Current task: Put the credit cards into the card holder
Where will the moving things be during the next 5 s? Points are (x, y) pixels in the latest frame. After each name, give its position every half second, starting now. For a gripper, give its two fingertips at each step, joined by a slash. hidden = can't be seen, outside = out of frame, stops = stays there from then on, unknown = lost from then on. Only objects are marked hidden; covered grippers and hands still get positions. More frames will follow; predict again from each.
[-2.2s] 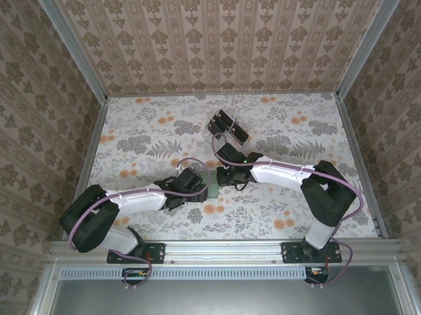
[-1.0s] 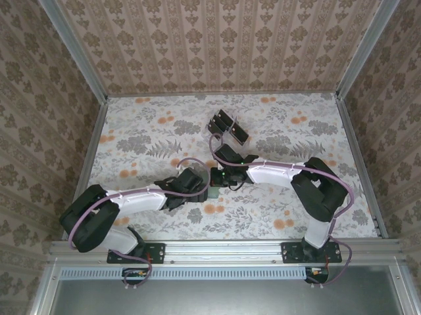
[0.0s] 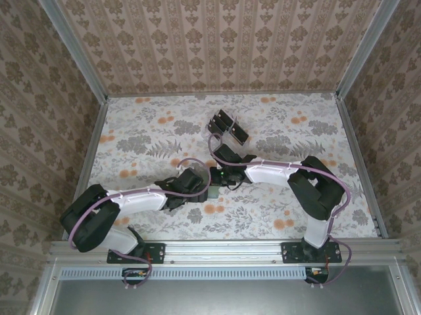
robot's left gripper: (180, 190)/(202, 191) (180, 190)/(202, 191) (180, 190)/(202, 191) (180, 190)/(202, 191) (180, 189)/(202, 191) (180, 189)/(202, 191) (180, 189)/(202, 191) (177, 190)/(199, 189) (161, 189)/(183, 182) (174, 172)/(195, 168) (178, 174)/(199, 171)

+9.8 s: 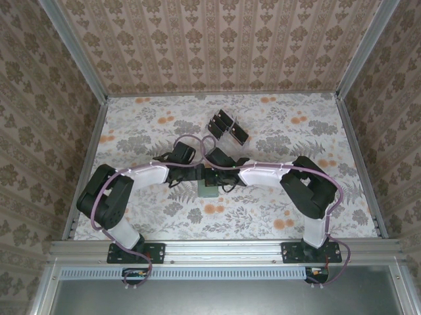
robot's left gripper: (178, 174)/(200, 173) (178, 175)/(199, 174) (178, 175)/(199, 174) (178, 174)/(197, 167) (178, 174)/(197, 167) (176, 175)/(194, 168) (172, 178)/(191, 170) (171, 179)/(190, 171) (167, 183)/(187, 177) (167, 184)/(187, 178) (167, 188)/(187, 182)
robot's right gripper: (208, 180)/(208, 180) (209, 181)/(209, 181) (209, 182)/(209, 182) (203, 188)/(203, 188) stops

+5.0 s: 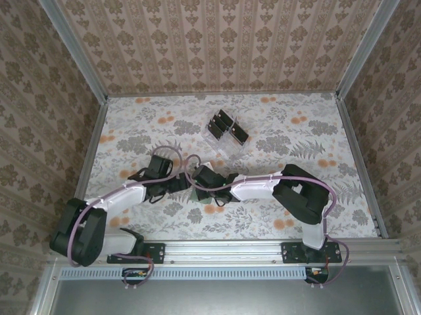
green card holder: (203, 189) (203, 189) (206, 194) (207, 198) (210, 198) (218, 194) stops
robot's left gripper: (167, 188)/(187, 182) (170, 195)/(191, 192) stops
robot's right gripper: (203, 190)/(203, 190) (203, 189)/(203, 189) (203, 189)/(203, 189) (208, 198)/(208, 198) (211, 195)/(211, 195) (219, 190)/(219, 190) (221, 189)/(221, 189) (222, 191)/(230, 189) (219, 192)/(227, 190) (222, 192)/(227, 190) (223, 191)/(227, 190)

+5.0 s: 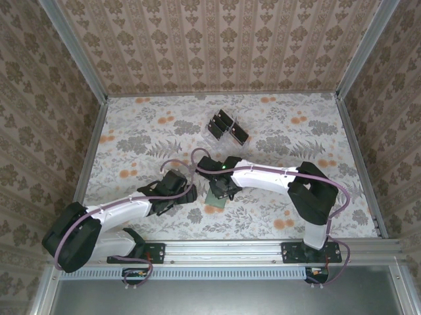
robot's left gripper: (170, 195)/(192, 192) (170, 194)/(192, 192) (170, 194)/(192, 192) (170, 194)/(192, 192) (170, 194)/(192, 192) (170, 194)/(192, 192) (173, 193)/(194, 190) (184, 190)/(205, 188) stops
robot's right gripper: (223, 191)/(228, 190) (224, 196)/(234, 193) (228, 192)/(228, 192) (229, 185)/(234, 184) (224, 197)/(233, 194) (228, 190)/(232, 188) (225, 183)/(233, 180) (222, 183)/(229, 180) (221, 184)/(226, 181) stops

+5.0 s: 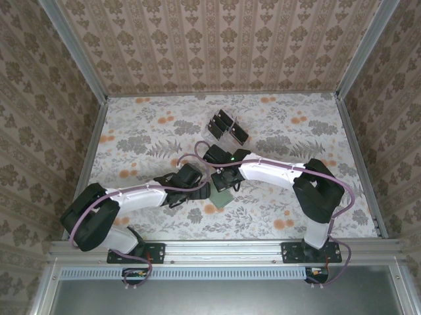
robot's left gripper: (183, 190)/(205, 189) (183, 190)/(205, 190) (183, 190)/(205, 190) (183, 190)/(205, 190) (183, 190)/(205, 190) (183, 190)/(205, 190) (183, 190)/(205, 189) (183, 190)/(205, 189) (183, 190)/(205, 189) (180, 187)/(202, 187) (122, 149)/(146, 141)
robot's right gripper: (224, 183)/(224, 183) (221, 186)/(221, 186) (219, 188)/(219, 188) (218, 189)/(218, 189) (218, 190)/(218, 190) (217, 192)/(217, 192) (218, 192)/(218, 192) (217, 191)/(217, 191) (214, 189)/(220, 189) (213, 173)/(232, 172) (272, 135)/(296, 141)

